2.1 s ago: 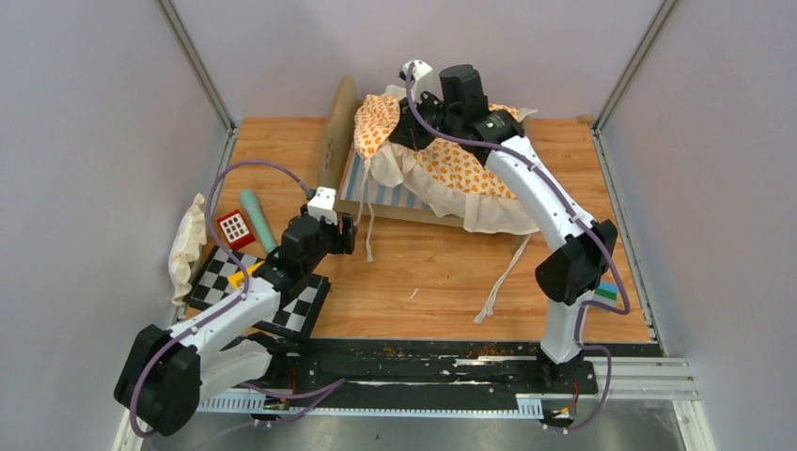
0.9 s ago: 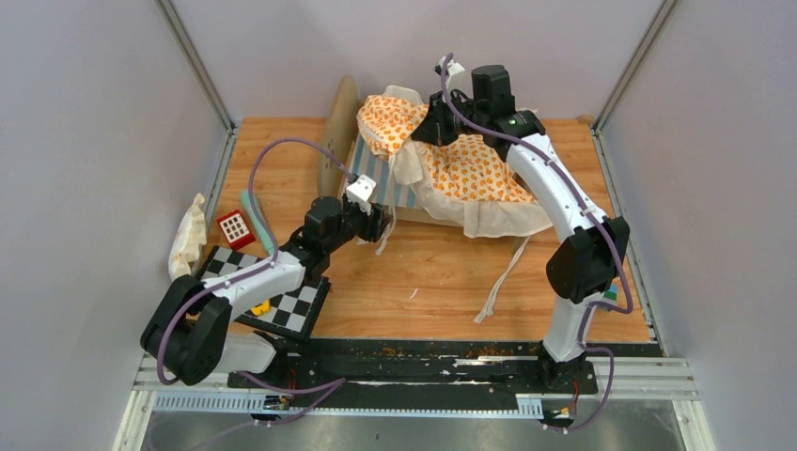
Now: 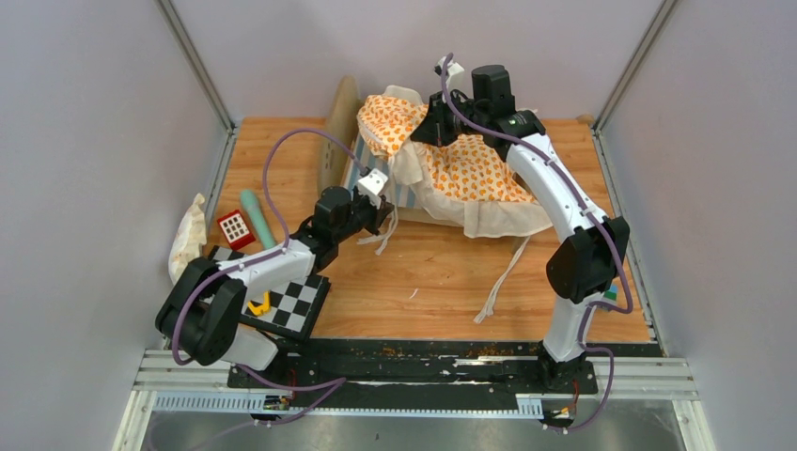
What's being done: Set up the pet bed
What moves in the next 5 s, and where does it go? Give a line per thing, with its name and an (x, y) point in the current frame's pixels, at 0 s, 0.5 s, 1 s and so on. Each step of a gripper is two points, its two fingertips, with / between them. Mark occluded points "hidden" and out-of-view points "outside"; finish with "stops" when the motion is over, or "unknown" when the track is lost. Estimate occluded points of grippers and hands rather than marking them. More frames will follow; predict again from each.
robot's left gripper: (393, 207)/(393, 207) (386, 206)/(386, 206) (411, 228)/(411, 228) (410, 214)/(424, 230) (381, 209)/(398, 226) (384, 205)/(396, 217) (387, 197)/(397, 208) (390, 191)/(401, 200) (398, 192)/(398, 192) (355, 165)/(355, 165) (337, 123)/(337, 123)

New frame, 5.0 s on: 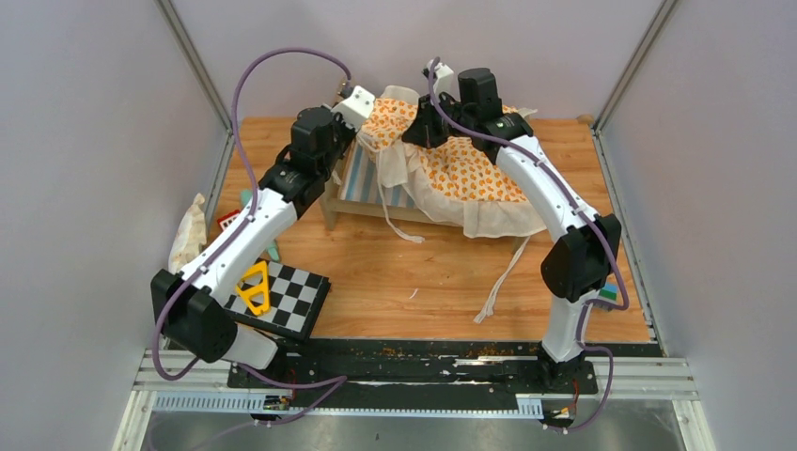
orange-patterned cushion with white frill and ties: (457, 164) (456, 166) (456, 167) (453, 166) (446, 164) (446, 159) (440, 161) (434, 163) stops
robot's left gripper: (337, 122)/(337, 122) (337, 133)/(337, 133) (343, 152)/(344, 152) (326, 157)/(353, 170) (305, 159)/(341, 170) (289, 201)/(326, 203) (281, 182)/(319, 181) (288, 155)/(326, 155) (291, 159)/(327, 159) (303, 180)/(326, 180) (325, 185)/(327, 186)
robot's right gripper: (405, 136)/(406, 136) (405, 139)/(405, 139) (405, 147)/(406, 146) (405, 145)/(406, 145) (387, 147)/(388, 147) (387, 128)/(388, 128) (379, 123)/(380, 124) (359, 171)/(372, 168) (376, 158)/(397, 149) (403, 188)/(422, 178) (417, 218)/(435, 206)

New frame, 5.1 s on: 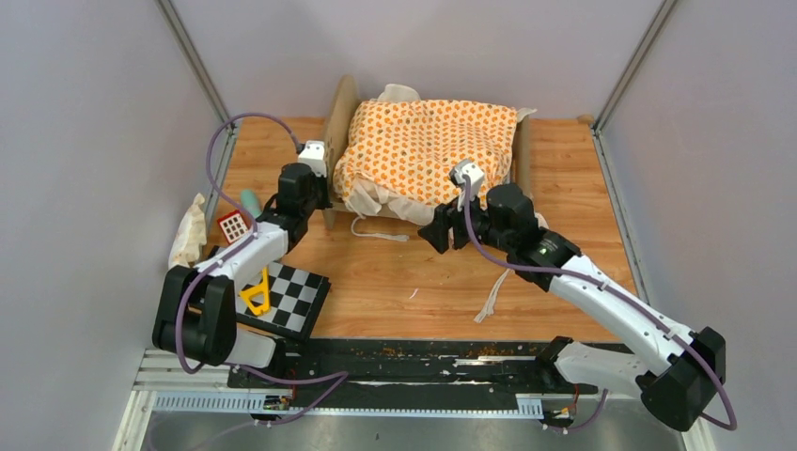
orange-patterned cushion with white frill and ties: (433, 164) (431, 167) (434, 175) (436, 178) (436, 179) (436, 181) (436, 181) (436, 182) stops
wooden pet bed frame with striped base: (426, 162) (424, 170) (425, 179) (427, 183) (427, 184) (427, 186) stops
robot's left gripper: (325, 186)/(328, 186) (318, 193)/(321, 193) (318, 199)/(322, 200) stops
robot's right gripper: (419, 231)/(435, 218) (386, 273)/(395, 255) (342, 288)/(351, 274) (322, 262)/(333, 248) (329, 251)/(341, 237) (328, 238)/(340, 227) (328, 234)/(336, 226) (334, 228)/(343, 221) (340, 224)/(341, 223) (331, 262)/(331, 261) (338, 255)/(345, 250)

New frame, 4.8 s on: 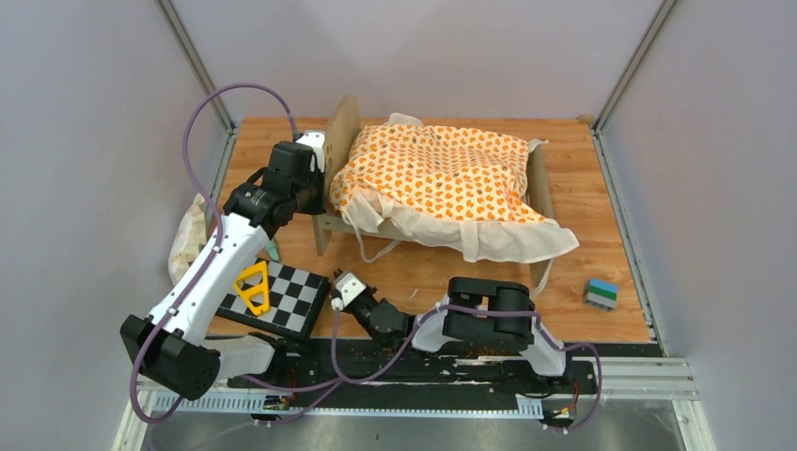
robot's left gripper: (321, 199)/(325, 200) (322, 199)/(325, 200) (321, 198)/(324, 199) (320, 200)/(323, 201) (319, 202)/(323, 202) (319, 202)/(323, 202) (321, 201)/(324, 201) (328, 196)/(332, 196) (335, 189)/(338, 190) (339, 184)/(343, 185) (340, 184)/(343, 185)
robot's right gripper: (337, 269)/(339, 267) (335, 237)/(348, 230) (333, 231)/(349, 224) (341, 220)/(344, 219) (344, 249)/(345, 249) (342, 289)/(342, 289) (342, 323)/(343, 322) (355, 336)/(355, 336) (356, 353)/(357, 352) (356, 364)/(362, 356) (359, 295)/(380, 278)

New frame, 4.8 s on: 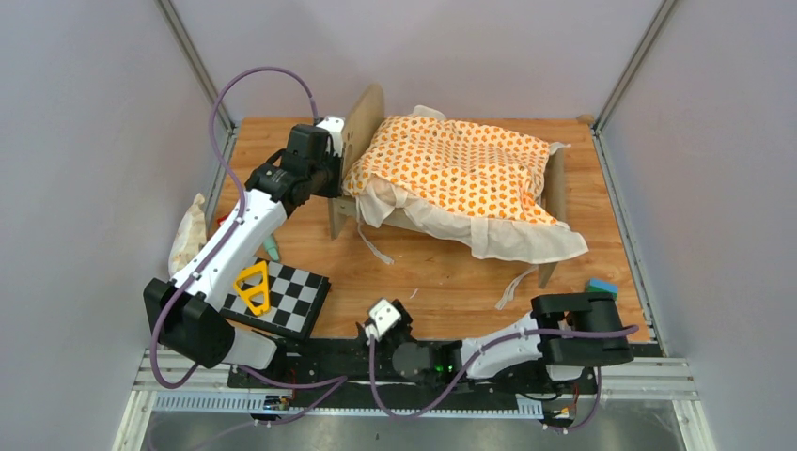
orange-patterned cushion with white frill and ties: (455, 182) (454, 188) (453, 192) (452, 193) (453, 192) (457, 193) (458, 193) (454, 188) (444, 177) (434, 166) (427, 164)
wooden pet bed frame with striped base: (447, 183) (444, 190) (443, 194) (442, 196) (444, 194) (450, 193) (454, 193) (450, 189) (441, 179) (432, 170) (426, 168)
robot's left gripper: (339, 184)/(343, 185) (335, 189)/(338, 190) (331, 191)/(335, 192) (331, 192)/(334, 193) (331, 192)/(334, 193) (342, 193)/(345, 194) (345, 201)/(348, 201) (343, 202)/(346, 202) (332, 200)/(335, 200) (325, 200)/(329, 200) (310, 203)/(328, 202)
robot's right gripper: (358, 323)/(378, 304) (346, 264)/(368, 250) (338, 239)/(358, 228) (344, 230)/(345, 230) (346, 271)/(347, 270) (353, 290)/(354, 289) (365, 302)/(366, 301) (366, 306)/(387, 289) (422, 277)/(445, 269) (451, 242)/(473, 240) (435, 248)/(460, 240)

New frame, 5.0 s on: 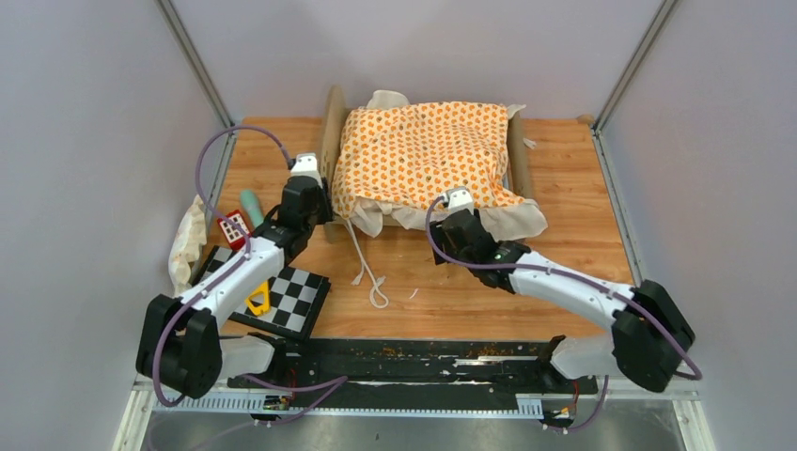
robot's left gripper: (314, 203)/(327, 202) (290, 200)/(324, 194) (273, 221)/(309, 216) (267, 231)/(304, 227) (266, 233)/(304, 229) (254, 233)/(292, 227) (282, 250)/(313, 244) (322, 272)/(340, 267) (344, 282)/(358, 277) (353, 285)/(363, 281) (361, 281)/(361, 281)
robot's right gripper: (436, 246)/(461, 238) (413, 277)/(435, 264) (333, 298)/(348, 287) (342, 288)/(359, 278) (348, 279)/(369, 272) (360, 272)/(364, 270) (372, 293)/(373, 292) (354, 294)/(355, 294) (355, 297)/(356, 297) (356, 298)/(357, 297) (357, 296)/(364, 291)

